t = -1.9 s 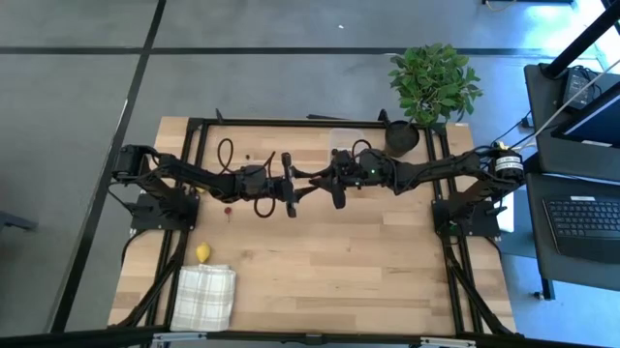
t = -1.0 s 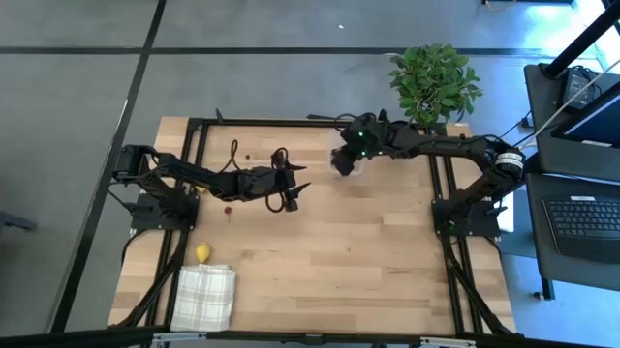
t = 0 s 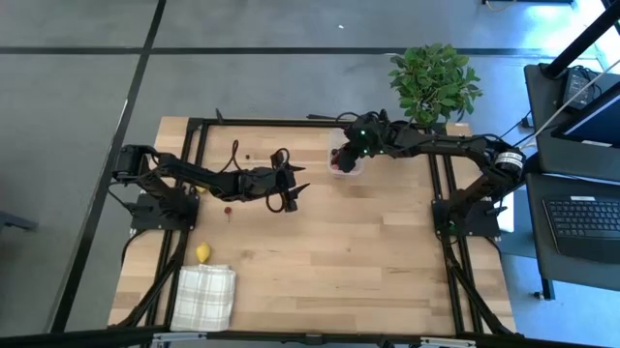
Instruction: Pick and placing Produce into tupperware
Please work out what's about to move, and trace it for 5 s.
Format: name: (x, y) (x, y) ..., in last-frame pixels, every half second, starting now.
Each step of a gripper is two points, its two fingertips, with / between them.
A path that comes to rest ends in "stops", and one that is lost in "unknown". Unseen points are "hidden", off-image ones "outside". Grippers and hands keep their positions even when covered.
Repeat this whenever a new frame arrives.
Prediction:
robot's left gripper: (305, 169)/(309, 182) (305, 169)/(309, 182) (305, 169)/(309, 182) (305, 169)/(309, 182) (305, 169)/(309, 182) (305, 169)/(309, 182) (305, 169)/(309, 182) (303, 169)/(306, 183) (268, 182)/(272, 195) (241, 201)/(250, 209) (229, 208)/(239, 214)
robot's right gripper: (339, 150)/(342, 147) (338, 157)/(341, 153) (337, 157)/(341, 154) (336, 157)/(340, 153) (336, 157)/(340, 153) (336, 157)/(340, 153) (334, 159)/(342, 151) (336, 155)/(344, 145) (328, 176)/(333, 163) (323, 178)/(328, 164) (319, 180)/(323, 165)

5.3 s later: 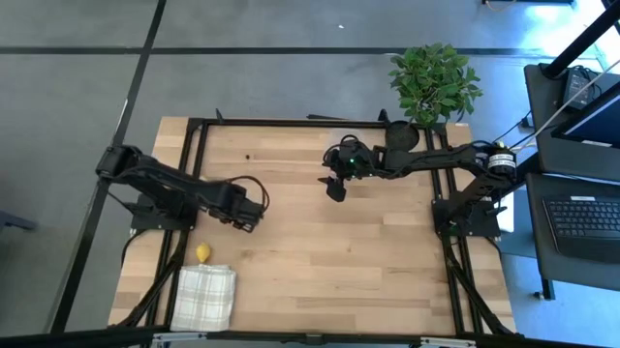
red cherry: hidden hidden hidden hidden hidden hidden hidden hidden (295, 175) (305, 177) (306, 180)
robot's left gripper: (227, 214)/(237, 219) (223, 214)/(233, 219) (223, 215)/(234, 219) (224, 215)/(235, 219) (227, 216)/(232, 218) (229, 217)/(230, 217) (241, 205)/(241, 205) (282, 179)/(282, 179) (292, 176)/(292, 176) (301, 176)/(301, 176) (305, 180)/(305, 180)
robot's right gripper: (318, 180)/(322, 165) (319, 180)/(322, 165) (319, 180)/(323, 166) (319, 180)/(323, 166) (319, 180)/(323, 166) (319, 180)/(323, 166) (317, 179)/(321, 164) (313, 177)/(318, 163) (309, 179)/(311, 163) (304, 189)/(305, 172) (303, 190)/(303, 176)

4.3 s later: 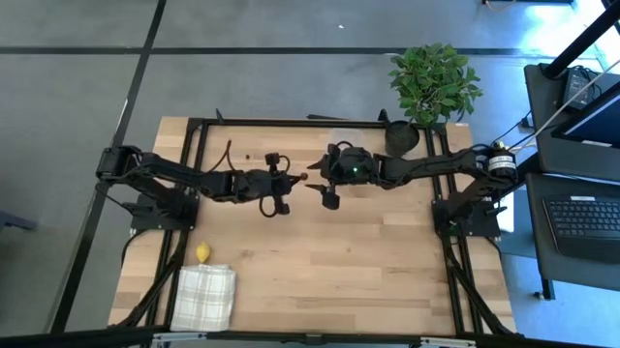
red cherry: (304, 176) (306, 179) (307, 182) (307, 182) (307, 182) hidden hidden hidden (334, 160) stops
robot's left gripper: (301, 177)/(301, 177) (303, 180)/(303, 180) (305, 180)/(305, 180) (305, 180)/(305, 180) (304, 178)/(305, 183) (290, 172)/(294, 183) (285, 167)/(290, 177) (285, 167)/(290, 177) (285, 167)/(290, 177) (274, 163)/(281, 171) (262, 145)/(270, 151)
robot's right gripper: (306, 186)/(307, 169) (303, 191)/(304, 175) (303, 187)/(303, 179) (303, 185)/(303, 181) (304, 186)/(304, 182) (313, 169)/(314, 165) (337, 148)/(339, 145) (340, 147)/(342, 144) (338, 149)/(344, 142) (346, 160)/(352, 151) (346, 160)/(351, 151)

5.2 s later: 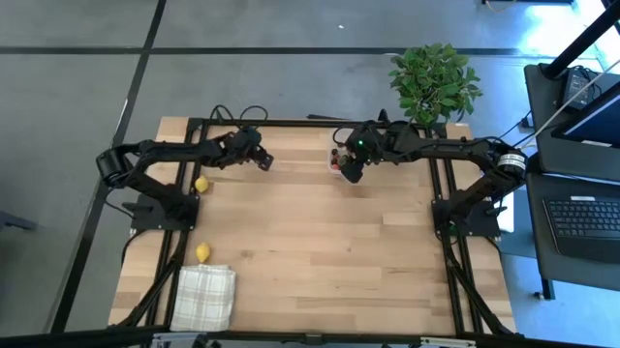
dark blueberry: hidden hidden hidden hidden hidden hidden hidden (289, 165) (295, 169) (305, 175) (306, 175)
robot's left gripper: (256, 146)/(265, 151) (250, 152)/(259, 157) (244, 154)/(253, 158) (244, 156)/(252, 159) (246, 156)/(251, 158) (247, 157)/(250, 158) (250, 157)/(252, 158) (280, 159)/(281, 162) (299, 168)/(300, 171) (306, 172)/(306, 175) (307, 173)/(308, 176)
robot's right gripper: (346, 160)/(352, 151) (346, 160)/(352, 151) (345, 160)/(351, 151) (345, 160)/(351, 151) (345, 160)/(351, 151) (345, 160)/(351, 151) (345, 160)/(352, 152) (329, 165)/(334, 158) (312, 174)/(314, 167) (308, 180)/(310, 172) (307, 179)/(308, 171)

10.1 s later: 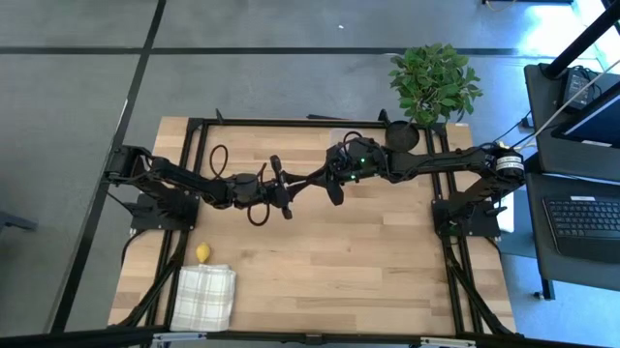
dark blueberry: (309, 179) (313, 170) (316, 161) (325, 152) hidden hidden hidden hidden hidden hidden hidden
robot's left gripper: (310, 177)/(310, 181) (310, 177)/(311, 181) (309, 172)/(311, 180) (307, 166)/(310, 175) (306, 165)/(309, 174) (306, 165)/(309, 174) (306, 165)/(309, 174) (306, 165)/(309, 174) (306, 166)/(309, 175) (305, 166)/(308, 175) (278, 163)/(282, 171)
robot's right gripper: (306, 183)/(307, 180) (307, 180)/(307, 177) (312, 167)/(313, 164) (334, 149)/(336, 147) (338, 151)/(340, 148) (338, 152)/(341, 149) (338, 152)/(341, 149) (337, 154)/(342, 148) (337, 155)/(343, 147) (336, 155)/(342, 147) (334, 159)/(339, 151)

